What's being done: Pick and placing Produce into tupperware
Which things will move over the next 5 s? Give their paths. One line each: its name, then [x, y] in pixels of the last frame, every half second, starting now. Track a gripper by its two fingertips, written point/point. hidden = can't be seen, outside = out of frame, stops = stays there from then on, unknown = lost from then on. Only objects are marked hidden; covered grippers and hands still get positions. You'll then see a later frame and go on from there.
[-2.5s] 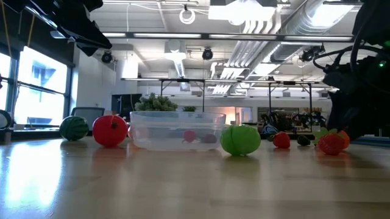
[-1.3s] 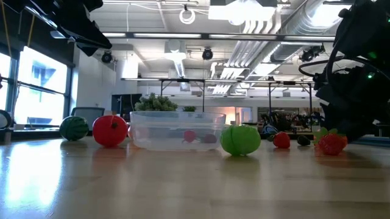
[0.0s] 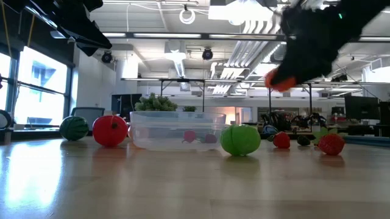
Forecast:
orange toy vegetable: [280, 80] [233, 54] [185, 28] [168, 106] [174, 125] [176, 127] [175, 133] stops
robot's right gripper: [270, 84]/[278, 90] outside [177, 27]/[181, 41] [162, 111]/[168, 116] [168, 133]/[173, 134] [171, 136]/[175, 136] [171, 136]/[175, 136] [176, 107]/[179, 111] [228, 65]/[226, 69] [287, 78]/[288, 69] [295, 89]/[307, 87]

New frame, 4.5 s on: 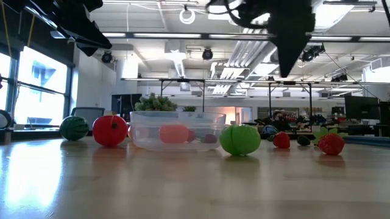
small dark blueberry: hidden hidden hidden hidden hidden hidden hidden hidden hidden [207, 56] [200, 80]
robot's right gripper: [287, 78]/[288, 69] [295, 89]/[307, 87] [276, 104]/[287, 107] [274, 132]/[284, 132] [270, 145]/[280, 144] [270, 145]/[280, 145] [272, 144]/[277, 144] [273, 143]/[276, 143] [253, 129]/[255, 129] [213, 64]/[214, 64] [195, 92]/[196, 93]

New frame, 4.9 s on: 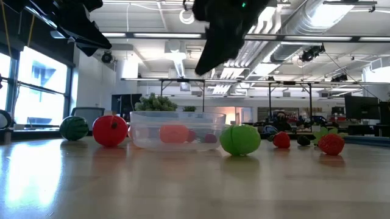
small dark blueberry: [200, 71] [199, 113] [198, 124] [198, 127] [198, 127] [198, 126] [199, 136] [198, 139] [196, 139] stops
robot's right gripper: [198, 75]/[198, 76] [198, 115]/[199, 115] [196, 129]/[197, 128] [197, 129]/[198, 129] [197, 129]/[198, 129] [197, 129]/[198, 129] [196, 128]/[197, 127] [200, 124]/[202, 122] [237, 93]/[240, 88] [289, 95]/[293, 90] [286, 115]/[292, 116]

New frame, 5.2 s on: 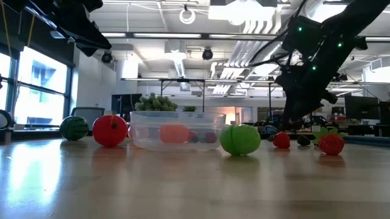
small dark blueberry: hidden hidden hidden hidden hidden hidden [233, 80] hidden [185, 85] [196, 115] [198, 124]
robot's right gripper: [284, 121]/[291, 122] [277, 134]/[287, 134] [276, 146]/[287, 145] [276, 145]/[283, 144] [278, 144]/[281, 144] [278, 144]/[281, 144] [240, 102]/[243, 103] outside/[203, 0] [183, 69]/[184, 71] [191, 122]/[193, 122] [196, 128]/[197, 128]

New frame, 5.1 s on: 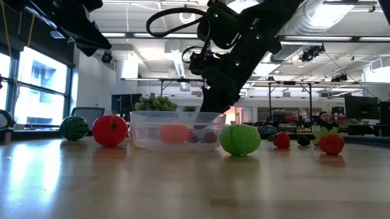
small dark blueberry: [199, 125] [199, 132] [198, 137] stops
robot's right gripper: [197, 128]/[197, 128] [197, 129]/[198, 129] [196, 128]/[198, 128] [221, 91]/[222, 89] [282, 74]/[285, 70] [309, 109]/[314, 109] [301, 116]/[307, 117] [297, 128]/[307, 127] [298, 142]/[307, 140] [295, 148]/[304, 146] [294, 147]/[300, 147]

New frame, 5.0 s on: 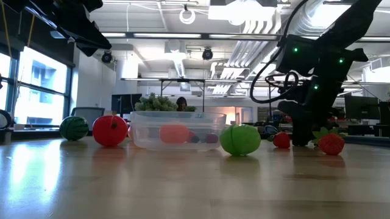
dark toy blackberry: [301, 141] [301, 141] [301, 141] [300, 141] [285, 130] [242, 72] [199, 23] [195, 86] [202, 125] [206, 136] [206, 138]
robot's right gripper: [294, 147]/[300, 147] [294, 147]/[300, 147] [294, 147]/[300, 147] [294, 147]/[299, 146] [290, 144]/[295, 144] [230, 79]/[233, 82] [194, 0]/[195, 6] [188, 105]/[190, 107] [196, 127]/[198, 127] [197, 127]/[200, 127] [189, 109]/[192, 109]

